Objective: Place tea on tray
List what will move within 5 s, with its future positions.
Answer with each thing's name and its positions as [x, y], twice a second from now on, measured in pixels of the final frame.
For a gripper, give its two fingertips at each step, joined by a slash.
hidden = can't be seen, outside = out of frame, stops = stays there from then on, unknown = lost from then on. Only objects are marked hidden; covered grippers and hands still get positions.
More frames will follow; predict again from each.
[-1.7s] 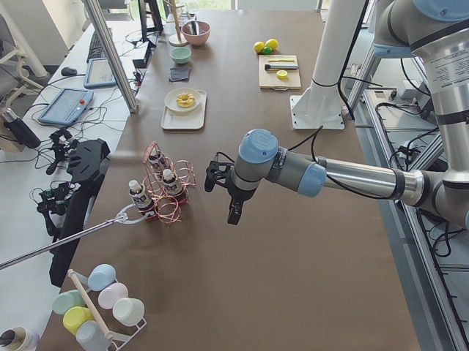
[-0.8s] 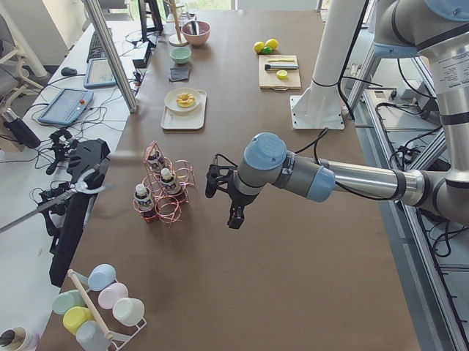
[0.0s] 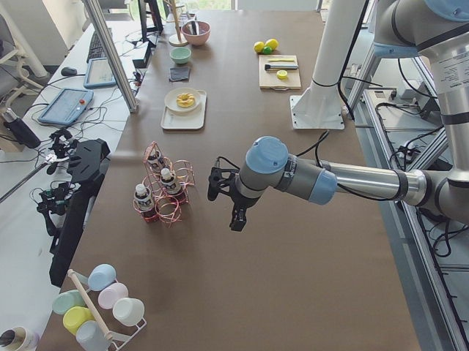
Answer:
robot's left gripper: [232, 226]/[235, 200] [235, 228]/[238, 202] [235, 227]/[237, 201] [234, 227]/[237, 201] [228, 219]/[233, 194] [196, 199]/[205, 179] [180, 183]/[191, 165] [169, 178]/[179, 162] [163, 181]/[173, 166] [162, 180]/[170, 167] [162, 176]/[166, 169]

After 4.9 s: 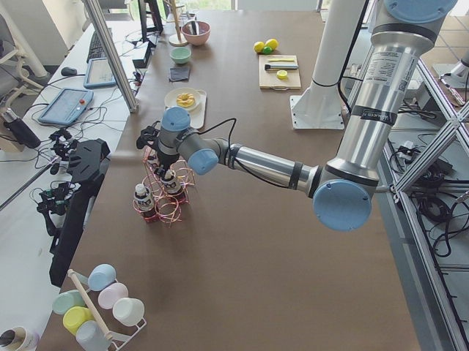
tea bottle with white cap: [172, 185] [173, 173] [174, 161] [178, 146] [190, 127] [202, 107] [218, 100] [238, 98] [242, 99] stops
robot's left gripper: [162, 177]/[167, 169] [156, 169]/[160, 163] [158, 148]/[163, 142] [167, 125]/[170, 119] [173, 98]/[176, 93] [187, 89]/[189, 85] [215, 85]/[216, 81] [235, 85]/[235, 81] [238, 86]/[239, 82] [238, 87]/[239, 82] [238, 85]/[240, 75]

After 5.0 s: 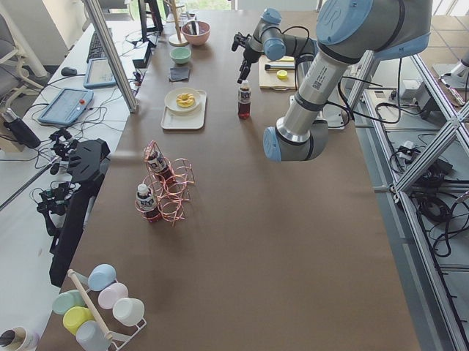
tea bottle with white cap: [244, 100] [244, 100] [244, 100] [244, 100] [244, 100] hidden hidden hidden [176, 105] stops
robot's left gripper: [238, 84]/[240, 74] [223, 93]/[228, 82] [207, 121]/[215, 109] [199, 147]/[210, 133] [199, 150]/[211, 136] stops
robot's right gripper: [229, 3]/outside [222, 28]/[222, 23] [241, 60]/[242, 53] [247, 78]/[247, 70] [246, 87]/[246, 79] [243, 89]/[244, 82] [240, 87]/[241, 83] [212, 81]/[213, 77] [177, 88]/[179, 84] [170, 93]/[172, 90] [167, 90]/[173, 81]

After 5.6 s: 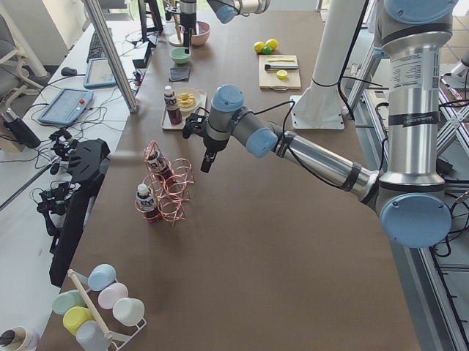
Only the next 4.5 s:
robot's left gripper: [205, 170]/[213, 152] [212, 206]/[221, 184] [218, 217]/[225, 193] [225, 231]/[231, 205] [233, 254]/[237, 226] [234, 258]/[238, 229] stops
robot's right gripper: [186, 57]/[188, 50] [201, 21]/[199, 15] [223, 4]/outside outside outside outside [235, 2]/outside stops

